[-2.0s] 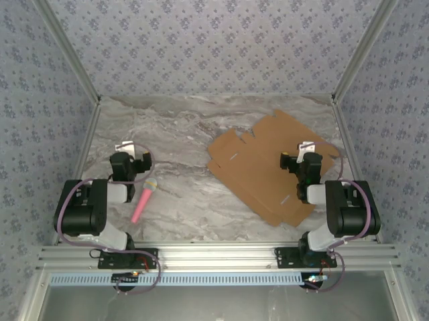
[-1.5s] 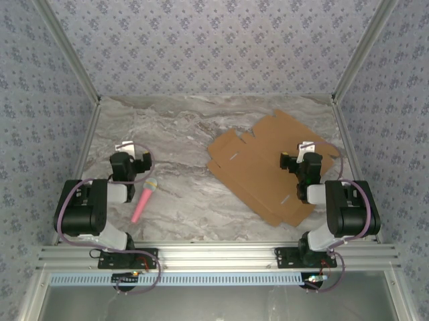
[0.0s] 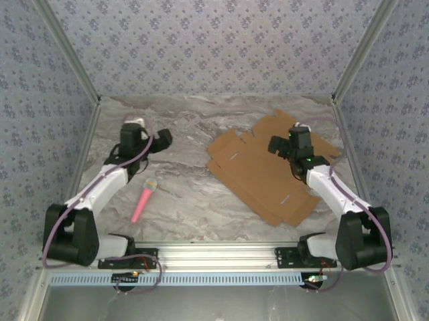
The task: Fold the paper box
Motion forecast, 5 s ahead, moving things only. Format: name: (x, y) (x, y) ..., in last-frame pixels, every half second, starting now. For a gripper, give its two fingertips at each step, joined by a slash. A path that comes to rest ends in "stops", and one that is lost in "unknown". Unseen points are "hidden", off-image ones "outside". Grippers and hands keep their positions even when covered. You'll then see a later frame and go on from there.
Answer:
brown cardboard box blank: (271, 167) (271, 167) (271, 167) (269, 165) (258, 132) (247, 122) (245, 126) (245, 129) (246, 129) (245, 121) (240, 117)
robot's left gripper: (146, 141)/(167, 134) (193, 148)/(210, 148) (207, 148)/(215, 149) (215, 145)/(215, 145) (209, 106)/(209, 106) (199, 94)/(199, 94) (204, 93)/(204, 93) (203, 94)/(203, 94) (196, 81)/(202, 97) (165, 76)/(181, 95) (182, 85)/(187, 95)
robot's right gripper: (276, 142)/(299, 149) (254, 166)/(274, 167) (248, 165)/(267, 164) (248, 158)/(267, 156) (241, 109)/(259, 96) (242, 100)/(256, 76) (234, 97)/(242, 74) (235, 96)/(237, 89) (242, 93)/(242, 92) (264, 82)/(264, 81) (266, 81)/(267, 80)

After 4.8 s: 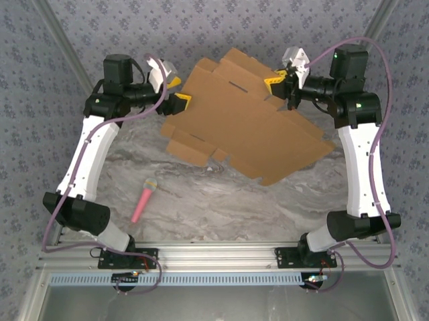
brown cardboard box blank: (241, 120) (238, 114) (233, 114) (208, 105) (208, 118) (208, 121) (207, 122) (208, 121) (209, 116) (210, 111) (210, 110)
robot's left gripper: (180, 82)/(190, 98) (182, 92)/(185, 98) (178, 93)/(179, 93) (184, 87)/(184, 87) (186, 89)/(186, 89) (190, 91)/(190, 92) (191, 94)/(191, 95) (191, 87)/(193, 98) (144, 73)/(160, 97) (139, 76)/(156, 94) (155, 79)/(159, 85)
robot's right gripper: (266, 81)/(266, 81) (267, 77)/(268, 77) (263, 88)/(275, 72) (249, 97)/(267, 70) (238, 96)/(250, 67) (231, 97)/(234, 83) (234, 95)/(236, 87) (239, 93)/(239, 93) (265, 99)/(265, 98) (275, 99)/(275, 99) (274, 100)/(275, 100)

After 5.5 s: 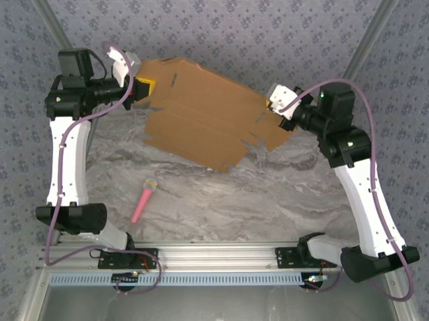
brown cardboard box blank: (207, 114) (198, 117) (201, 115) (204, 113) (205, 109) (208, 109) (211, 113) (207, 117) (204, 121) (209, 125) (221, 128)
robot's left gripper: (154, 83)/(154, 83) (152, 86)/(152, 86) (153, 84)/(153, 84) (153, 88)/(153, 88) (154, 92)/(155, 92) (157, 96)/(157, 96) (158, 98)/(159, 98) (157, 96)/(158, 96) (156, 92)/(156, 92) (158, 90)/(158, 91) (148, 86)/(159, 94)
robot's right gripper: (269, 100)/(269, 99) (258, 96)/(258, 96) (257, 97)/(258, 97) (262, 104)/(274, 86) (256, 96)/(271, 73) (252, 84)/(264, 60) (253, 79)/(258, 67) (248, 80)/(249, 79) (243, 78)/(243, 78) (246, 86)/(246, 86) (262, 103)/(263, 102)

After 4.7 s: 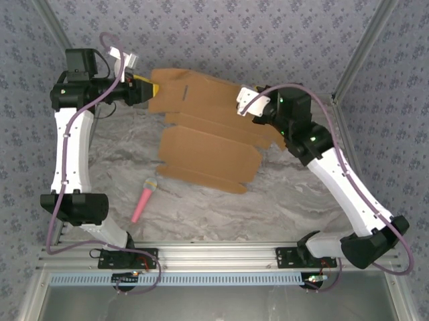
brown cardboard box blank: (213, 128) (228, 127) (230, 130) (234, 141) (239, 153) (240, 153) (240, 155) (240, 156) (237, 158) stops
robot's left gripper: (152, 85)/(158, 88) (147, 100)/(161, 111) (153, 107)/(169, 111) (199, 138)/(212, 145) (232, 149)/(239, 155) (233, 155)/(239, 160) (236, 154)/(242, 158) (237, 153)/(243, 157) (232, 159)/(239, 163) (212, 158)/(220, 159) (190, 150)/(199, 149)
robot's right gripper: (253, 92)/(254, 91) (271, 112)/(272, 111) (273, 114)/(274, 113) (272, 126)/(273, 126) (272, 128)/(273, 128) (273, 128)/(273, 128) (269, 132)/(269, 132) (266, 134)/(266, 134) (261, 131)/(261, 130) stops

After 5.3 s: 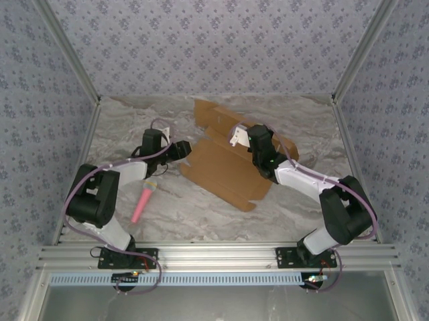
brown cardboard box blank: (235, 155) (236, 155) (235, 155) (237, 160) (234, 165) (230, 169) (229, 171) (229, 171) (229, 163) (226, 158) (224, 159)
robot's left gripper: (181, 150)/(190, 147) (179, 148)/(188, 145) (178, 148)/(188, 145) (172, 142)/(185, 139) (180, 117)/(195, 117) (194, 125)/(208, 125) (202, 124)/(213, 121) (201, 126)/(212, 122) (182, 144)/(197, 143) (185, 139)/(200, 143) (184, 135)/(199, 139)
robot's right gripper: (259, 128)/(259, 127) (257, 127)/(257, 127) (257, 128)/(257, 127) (257, 130)/(258, 130) (252, 134)/(252, 133) (250, 135)/(251, 135) (249, 136)/(250, 136) (250, 136)/(250, 136) (255, 131)/(256, 130) stops

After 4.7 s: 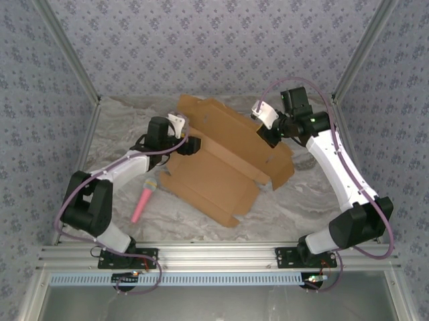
brown cardboard box blank: (225, 158) (224, 159) (225, 161) (226, 160) (228, 162) (235, 161) (237, 163) (238, 166) (239, 169) stops
robot's left gripper: (184, 136)/(199, 141) (187, 135)/(201, 139) (194, 139)/(204, 142) (202, 139)/(211, 143) (204, 141)/(213, 146) (196, 141)/(207, 147) (164, 133)/(179, 133) (154, 136)/(167, 132) (162, 132)/(175, 129) (171, 133)/(183, 131) (183, 138)/(193, 139)

